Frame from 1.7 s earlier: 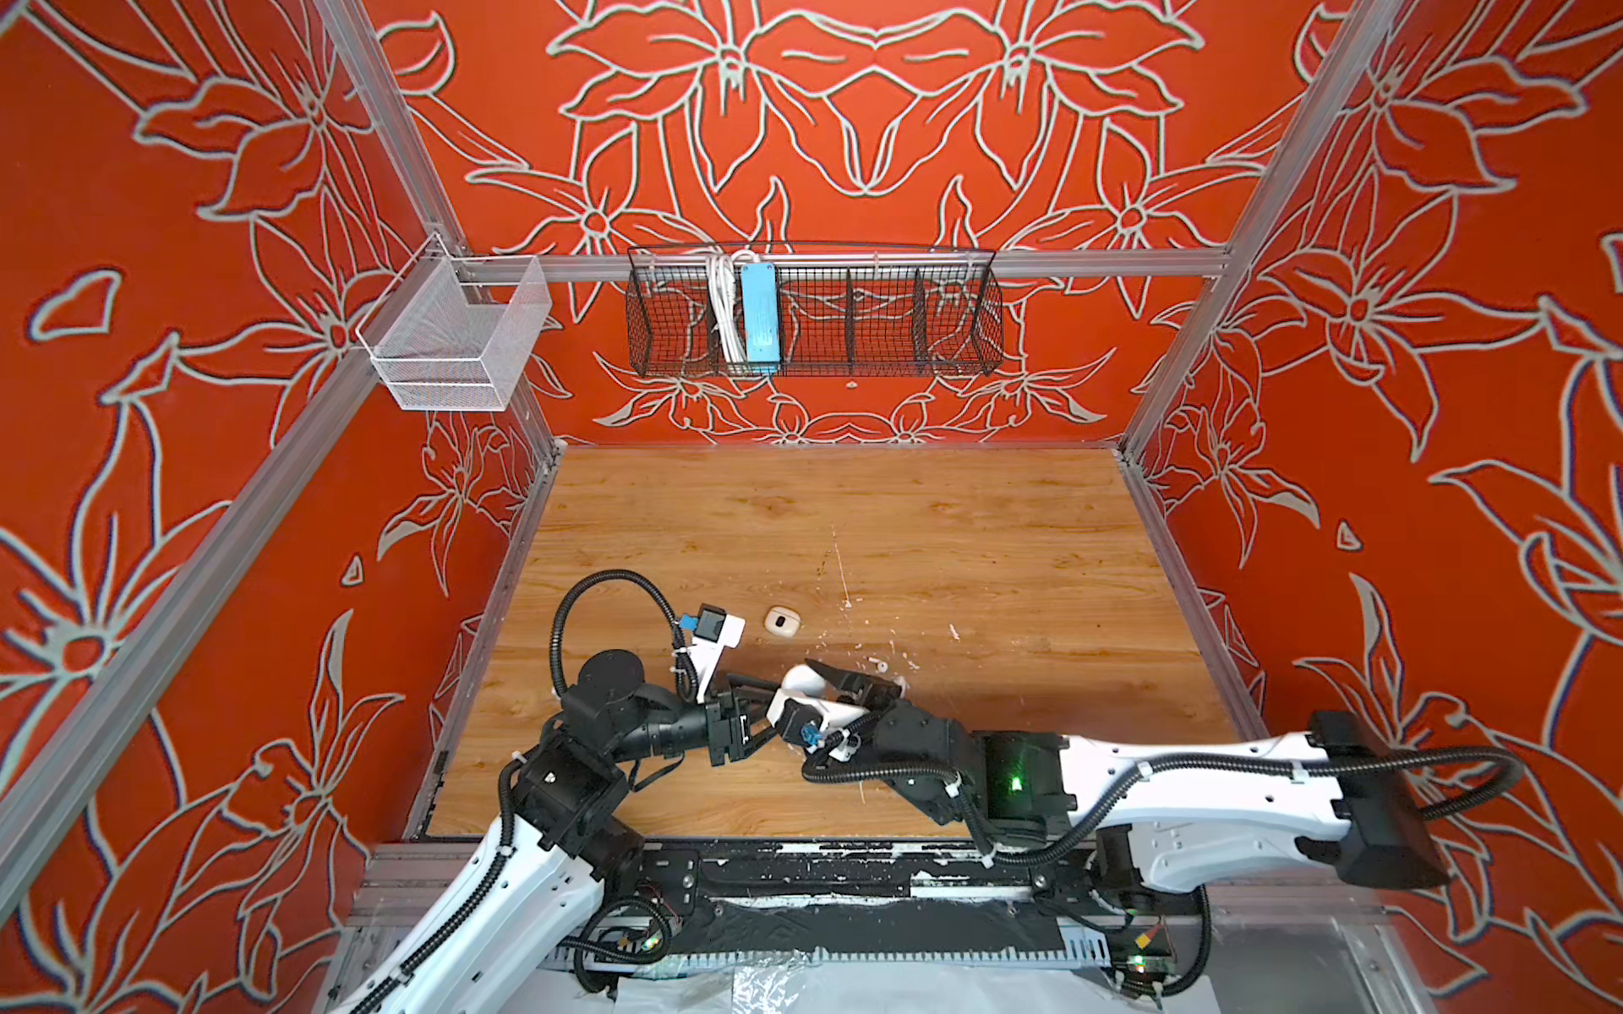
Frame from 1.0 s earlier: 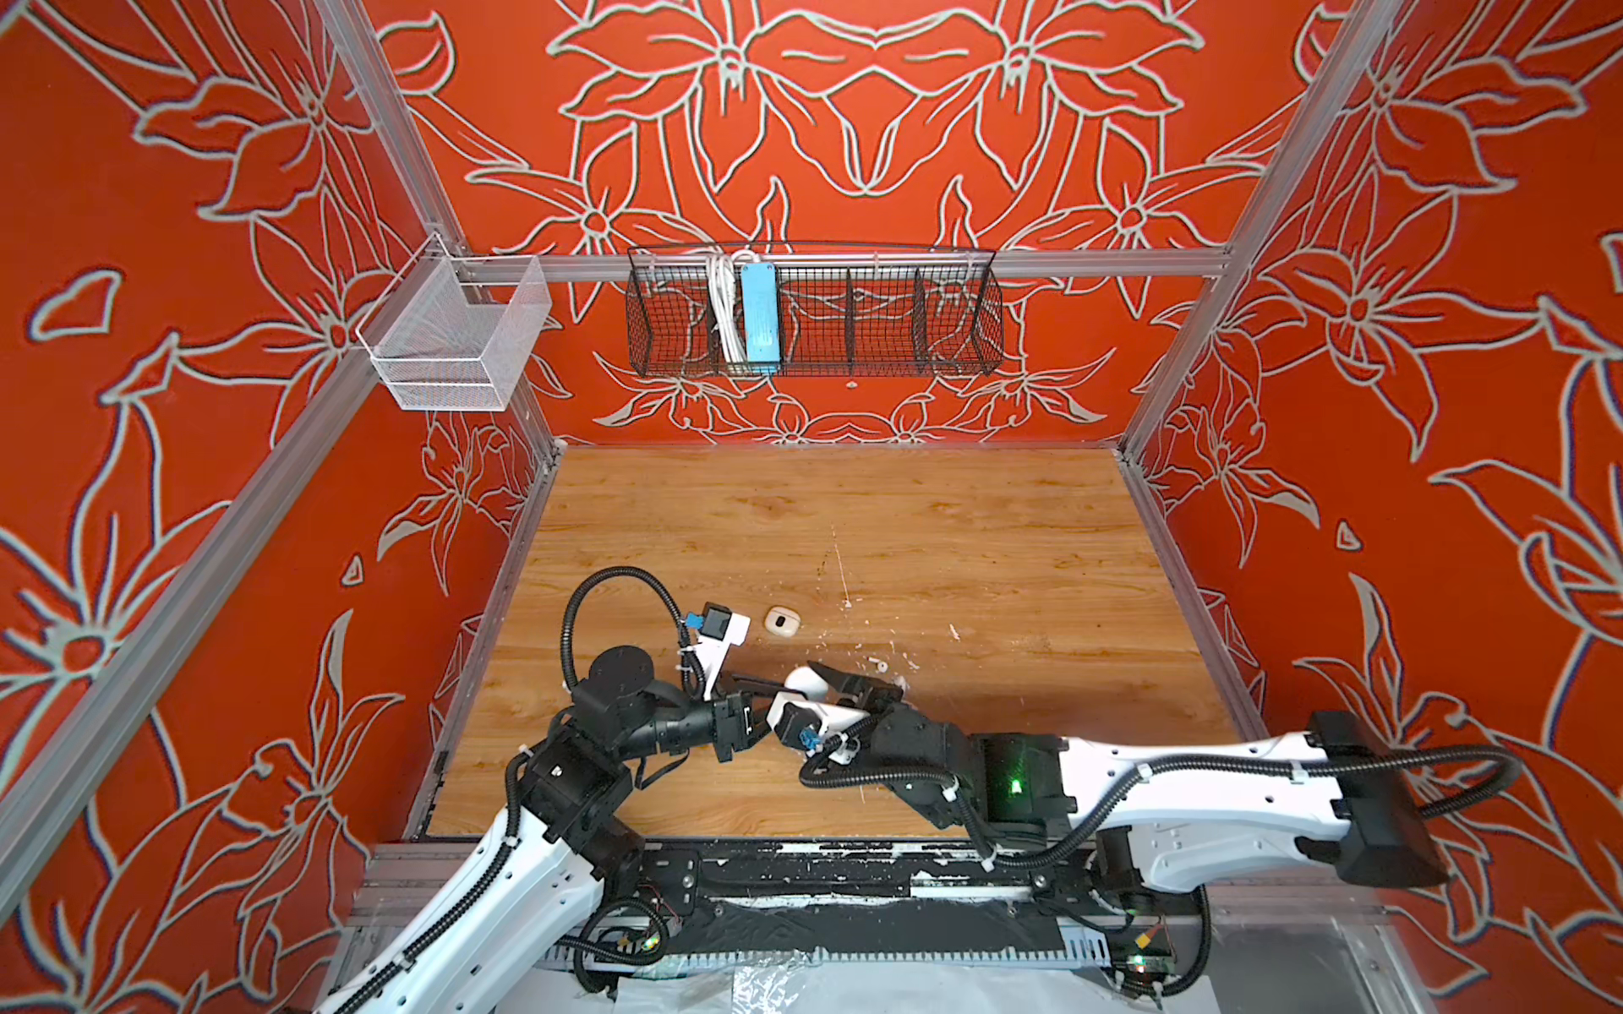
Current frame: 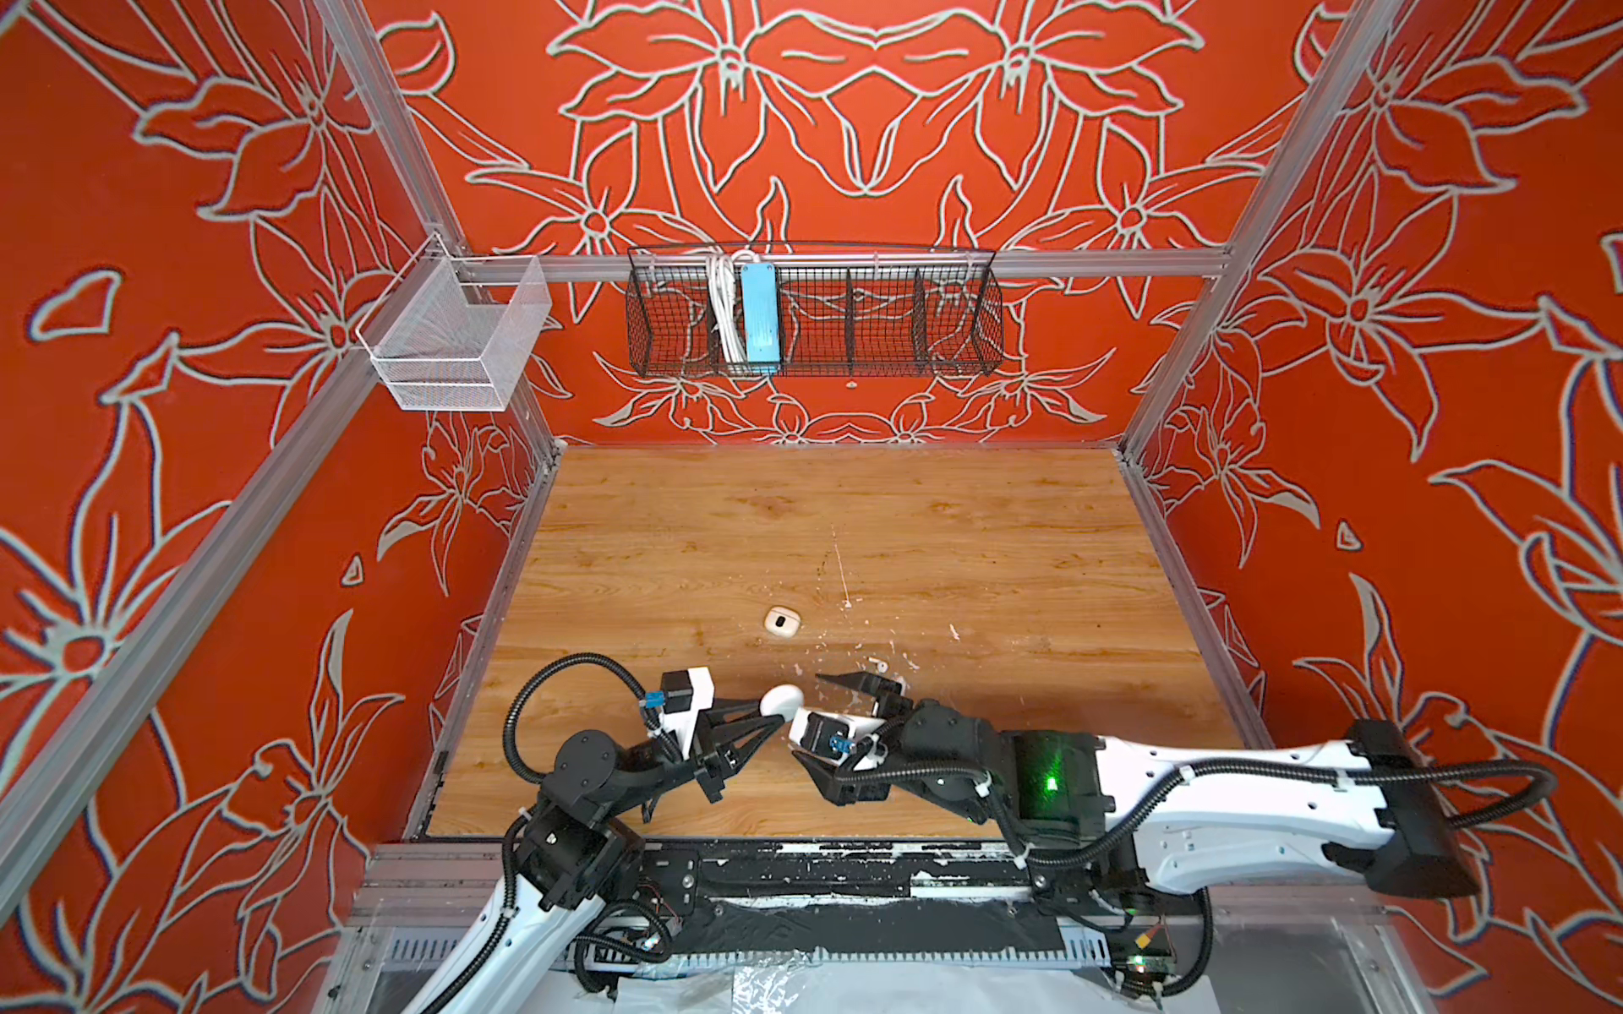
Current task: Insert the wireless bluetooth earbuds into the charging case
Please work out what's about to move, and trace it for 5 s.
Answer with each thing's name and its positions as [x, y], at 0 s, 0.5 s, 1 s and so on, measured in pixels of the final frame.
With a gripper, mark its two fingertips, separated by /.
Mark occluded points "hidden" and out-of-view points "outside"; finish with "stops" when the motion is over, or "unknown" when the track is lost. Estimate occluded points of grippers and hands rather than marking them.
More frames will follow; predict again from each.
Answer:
right gripper: [791, 750]/[817, 677] [800, 728]/[818, 666] [823, 685]/[836, 641] [868, 653]/[877, 629] [907, 674]/[916, 657] [897, 682]/[909, 668] [887, 690]/[902, 678] stops

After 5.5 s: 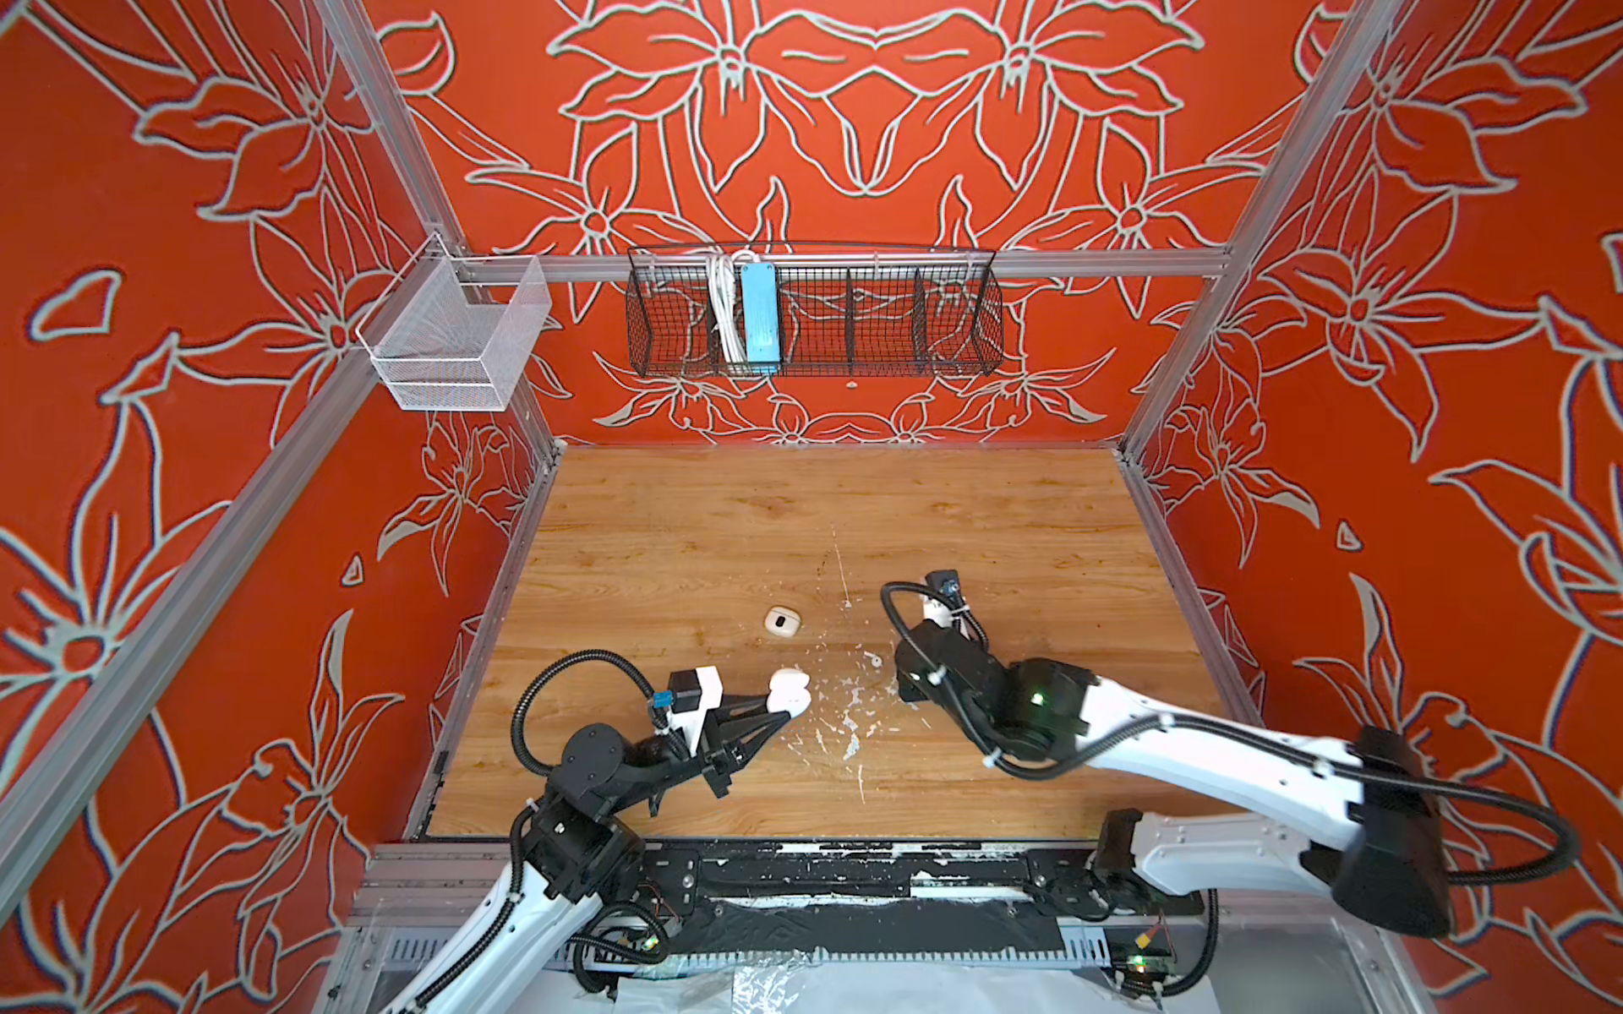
white charging case: [789, 692] [801, 683] [814, 674] [813, 670] [805, 659] [802, 655] [800, 652] [801, 651] [798, 647] [793, 642] [789, 636]
white earbud: hidden hidden [860, 654] [839, 662] [820, 654] [819, 645] [819, 642] [821, 639] [817, 640] stops
left gripper: [779, 695]/[791, 715] [790, 684]/[800, 707] [801, 674]/[809, 700] [801, 672]/[810, 697] [795, 661]/[807, 684] [792, 659]/[804, 682] [789, 657]/[802, 680] [789, 657]/[801, 679] [786, 653]/[799, 676] stops
right gripper: [900, 690]/[908, 684] [877, 676]/[888, 665] [855, 662]/[867, 646] [836, 670]/[847, 655] [815, 660]/[825, 644] [814, 650]/[826, 635] [812, 647]/[827, 632] [813, 644]/[829, 629] [810, 645]/[824, 629] stops

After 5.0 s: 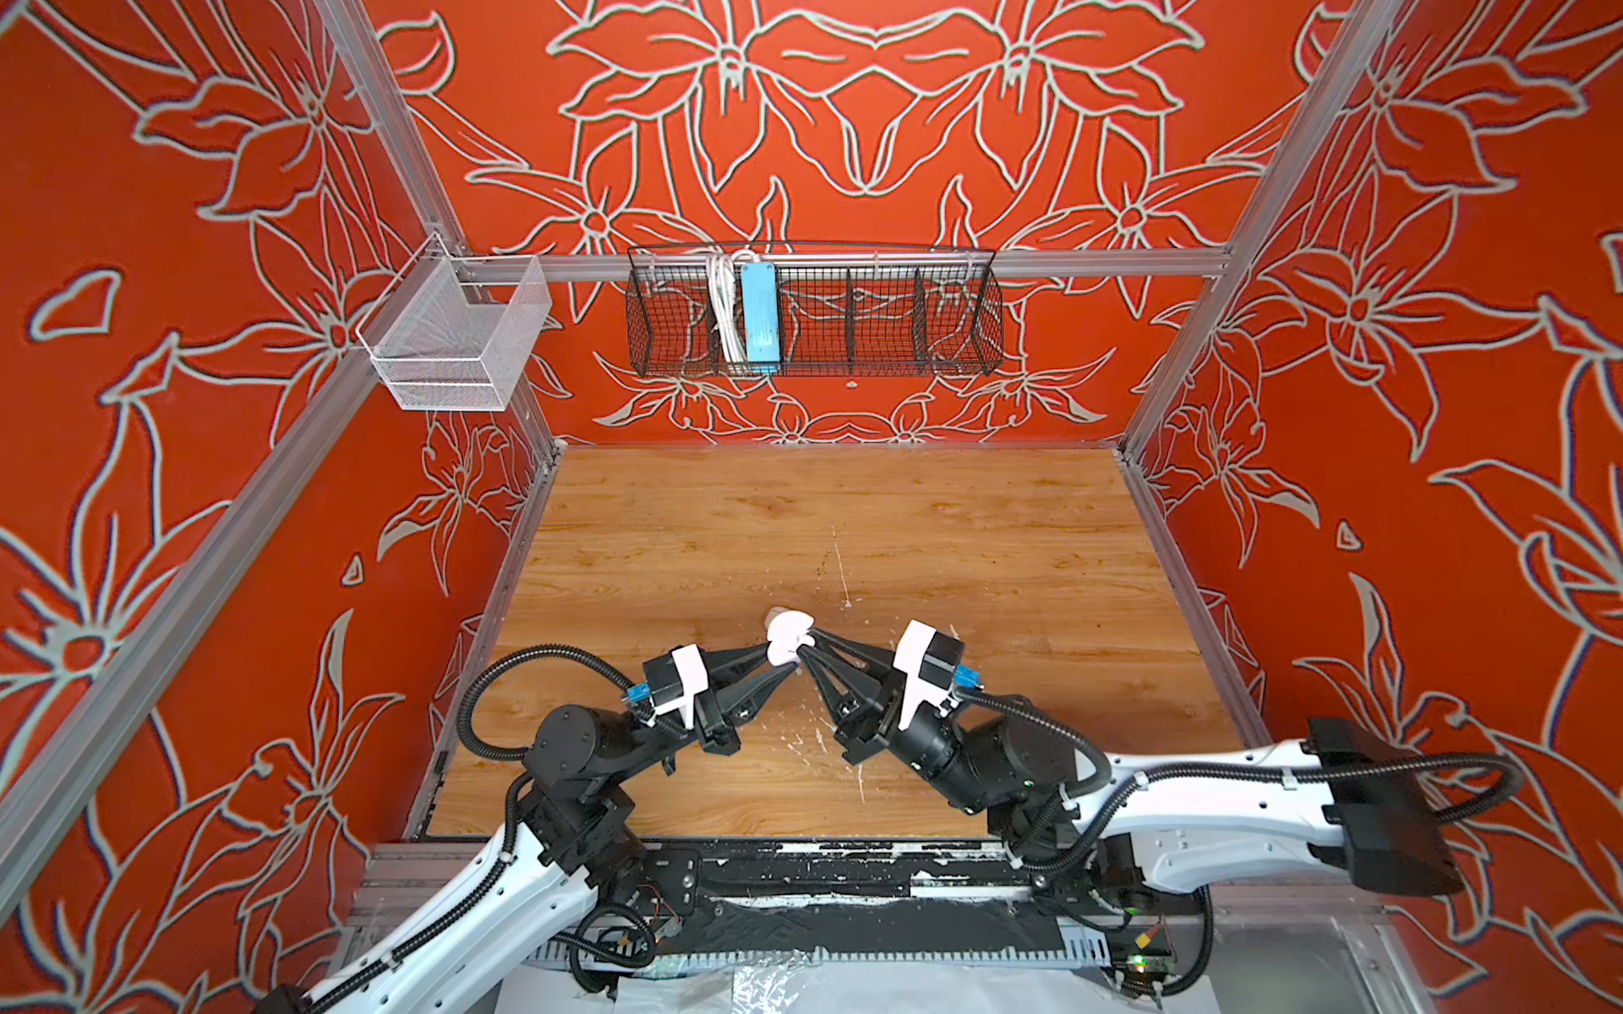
right gripper: [799, 649]/[811, 631] [796, 654]/[809, 636] [809, 657]/[839, 619] [811, 654]/[839, 621] [855, 629]/[881, 607] [882, 649]/[901, 636] [872, 675]/[889, 662] stops

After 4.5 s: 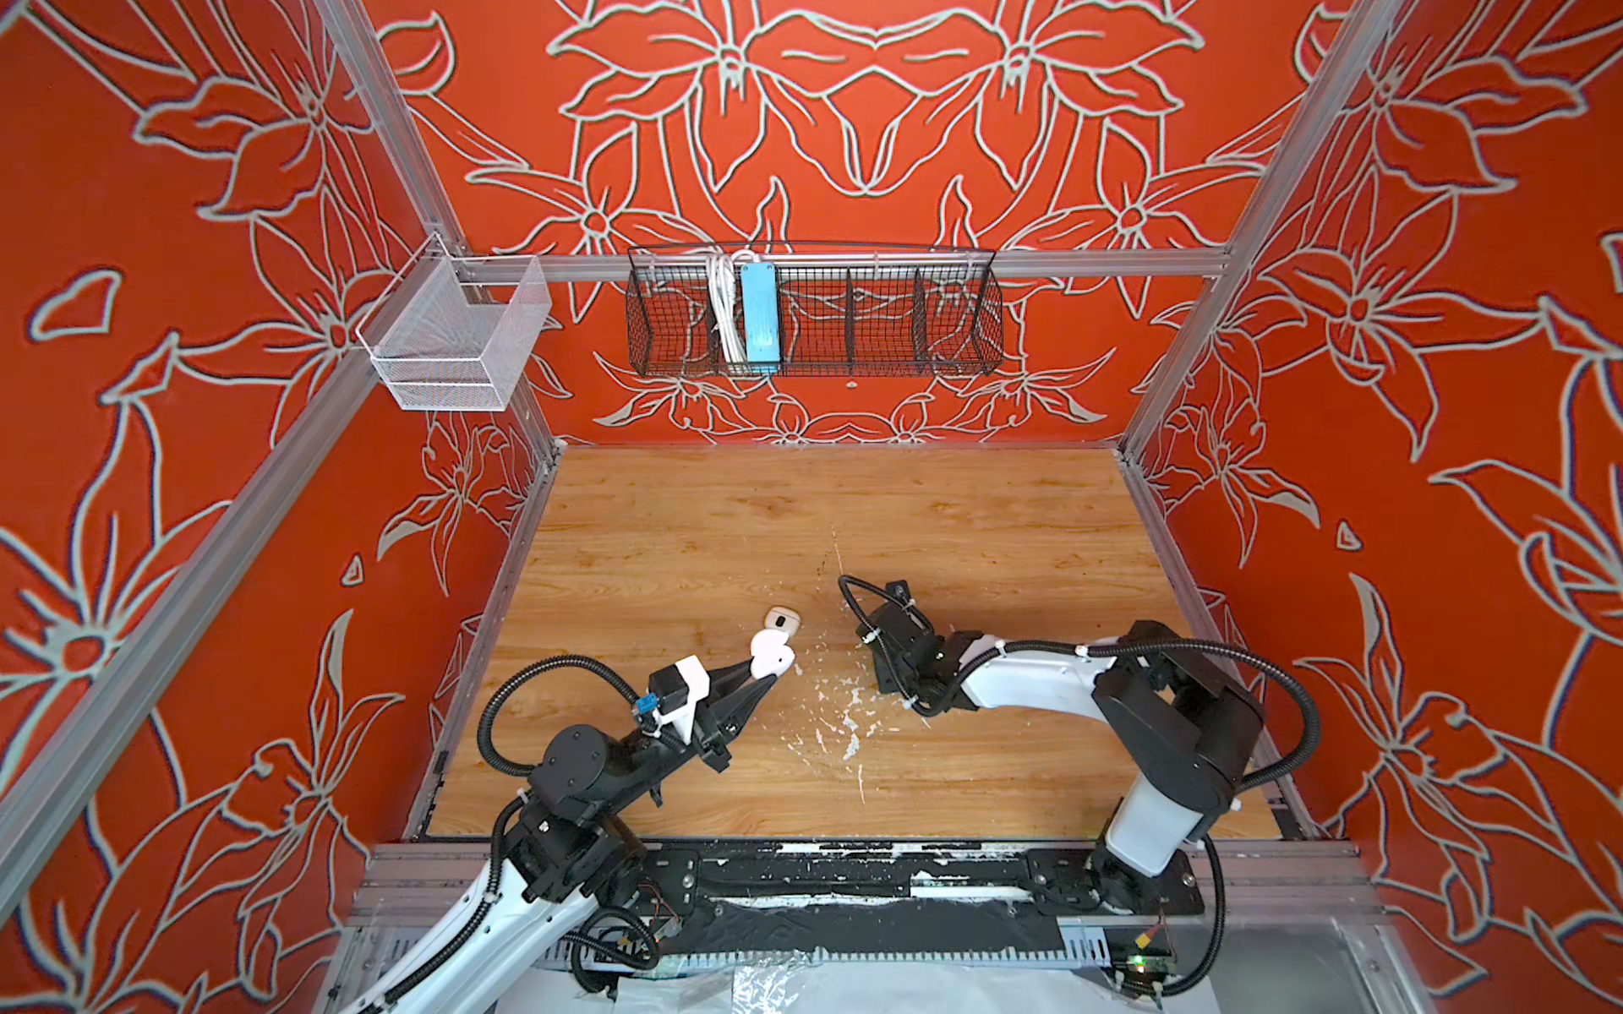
white charging case: [771, 651] [767, 654] [764, 656] [761, 657] [761, 657] [766, 655] [789, 635] [806, 630] [783, 614] [755, 600] [753, 611]
left gripper: [761, 659]/[776, 677] [757, 660]/[772, 678] [754, 661]/[769, 679] [751, 662]/[766, 679] [751, 662]/[766, 679] [758, 660]/[773, 678] [777, 640]/[792, 658] [793, 635]/[808, 654] [773, 620]/[790, 637] [748, 608]/[766, 620] [746, 619]/[763, 631]
right gripper: [877, 679]/[890, 669] [873, 672]/[889, 666] [868, 666]/[888, 662] [869, 662]/[890, 658] [870, 662]/[890, 657] [877, 658]/[892, 655] [899, 640]/[907, 635] [873, 603]/[883, 594] [879, 615]/[892, 607] [891, 639]/[907, 634] [880, 659]/[900, 651]

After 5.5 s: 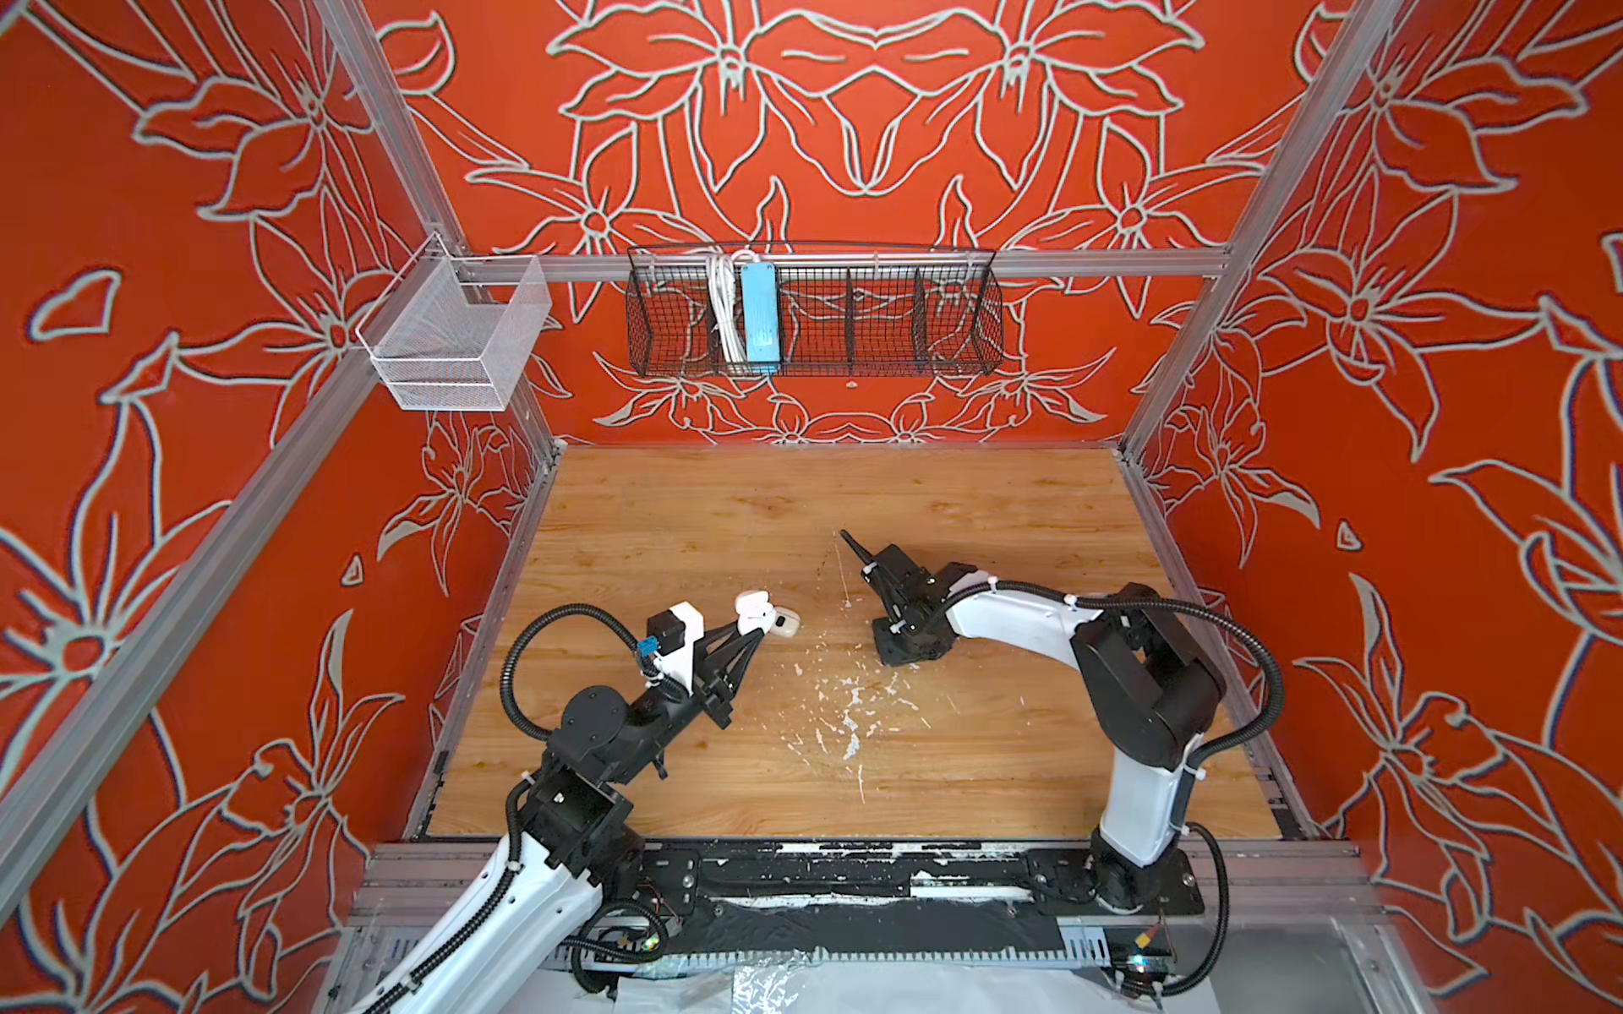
white charging case: [753, 611] [755, 613] [754, 615] [753, 618] [763, 616] [775, 613] stops
left gripper: [746, 619]/[763, 631] [747, 620]/[765, 633] [746, 623]/[764, 636] [744, 626]/[763, 638] [753, 624]/[772, 637] [765, 621]/[782, 635] [774, 620]/[791, 635] [774, 625]/[790, 642] stops
right gripper: [885, 662]/[900, 654] [887, 660]/[900, 654] [888, 659]/[900, 654] [888, 657]/[900, 652] [865, 643]/[878, 637] [836, 627]/[850, 618] [805, 616]/[818, 606] [798, 618]/[810, 608] stops

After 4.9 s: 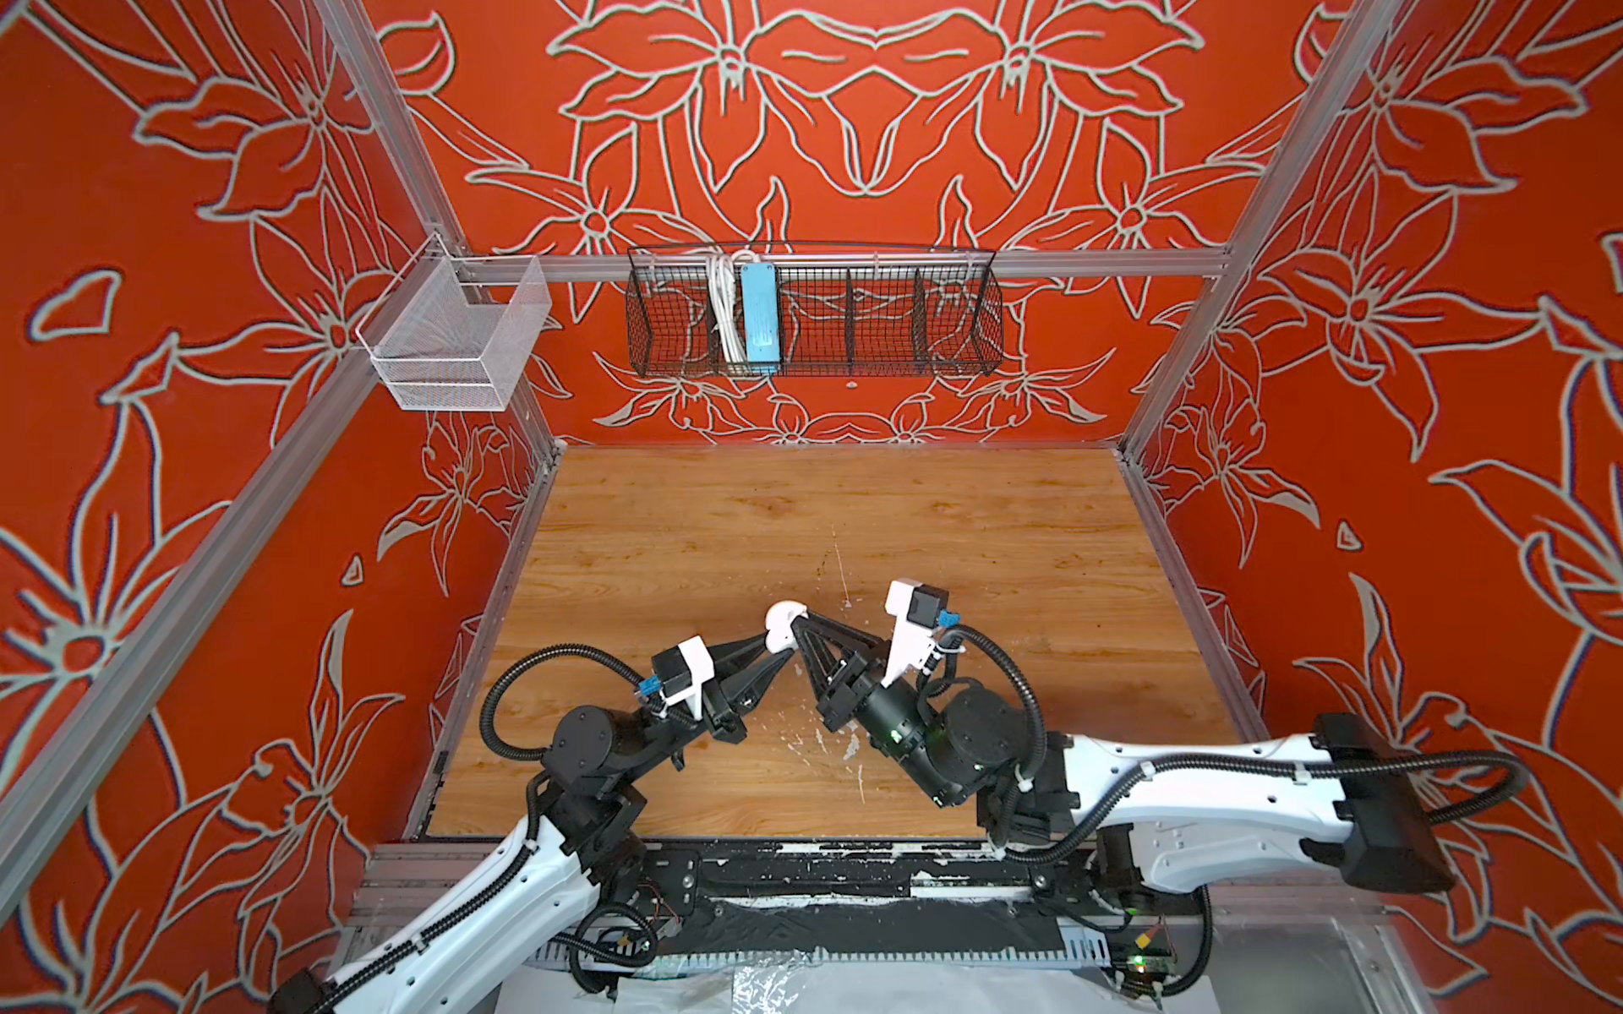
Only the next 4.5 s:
white charging case: [784, 624] [779, 617] [780, 619] [795, 640] [803, 651] [806, 658] [806, 646] stops
left gripper: [774, 634]/[789, 651] [768, 627]/[786, 645] [768, 628]/[786, 646] [782, 646]/[798, 663] [791, 656]/[806, 676] [793, 661]/[809, 681] [792, 651]/[807, 671] stops
right gripper: [791, 624]/[804, 613] [787, 624]/[800, 613] [808, 637]/[833, 619] [821, 663]/[841, 641] [809, 691]/[841, 662] [815, 686]/[846, 660] [799, 704]/[823, 668] stops

